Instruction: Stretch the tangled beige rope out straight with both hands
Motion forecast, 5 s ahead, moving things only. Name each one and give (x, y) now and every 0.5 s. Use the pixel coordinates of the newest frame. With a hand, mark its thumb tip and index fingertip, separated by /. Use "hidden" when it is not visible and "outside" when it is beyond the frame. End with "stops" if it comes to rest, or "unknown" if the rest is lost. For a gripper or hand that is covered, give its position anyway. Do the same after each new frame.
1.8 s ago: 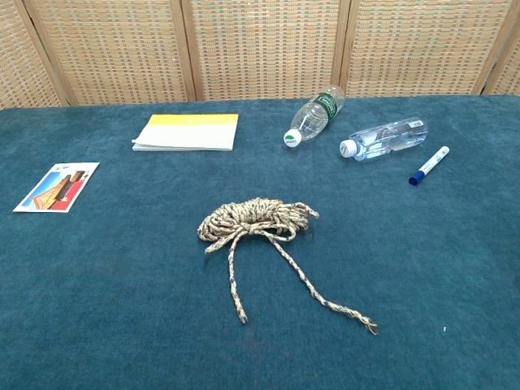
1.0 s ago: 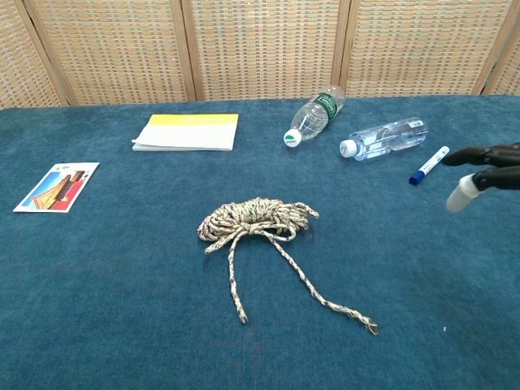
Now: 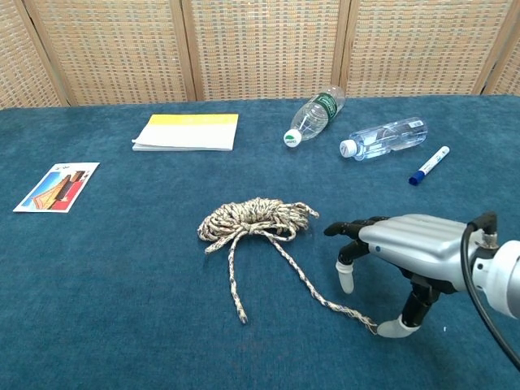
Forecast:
left robot hand: outside outside outside outside outside outside (32, 255)/(97, 142) (133, 258)/(181, 208) (189, 268)/(216, 248) (211, 282)/(228, 272) (226, 296)/(239, 290)
right robot hand: (380, 330)/(348, 290) (362, 332)/(334, 293) (355, 311)/(336, 283) (352, 308)/(340, 292) (349, 306)/(343, 299) (347, 301)/(342, 295) (348, 281)/(344, 277) (355, 266)/(350, 262) stops

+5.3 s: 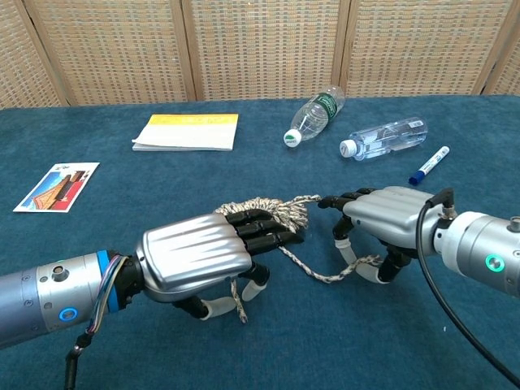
beige braided rope bundle: (263, 228) (264, 229) (264, 229) (264, 229) (264, 229) (264, 227) (264, 223) (265, 217) (262, 216) (264, 219) (268, 226)
left robot hand: (233, 303)/(245, 298) (235, 305)/(245, 302) (236, 305)/(244, 303) (237, 305)/(243, 303) (237, 304)/(242, 300) (225, 289)/(230, 285) (184, 249)/(190, 245) (104, 197)/(110, 192) (48, 184)/(53, 179) (22, 192)/(47, 161) (15, 203)/(70, 132)
right robot hand: (358, 268)/(353, 263) (359, 270)/(354, 265) (361, 271)/(356, 266) (361, 271)/(356, 266) (362, 271)/(357, 266) (367, 265)/(362, 260) (381, 246)/(376, 241) (427, 212)/(423, 207) (482, 192)/(478, 188) (505, 203)/(484, 174) (513, 180)/(482, 114)

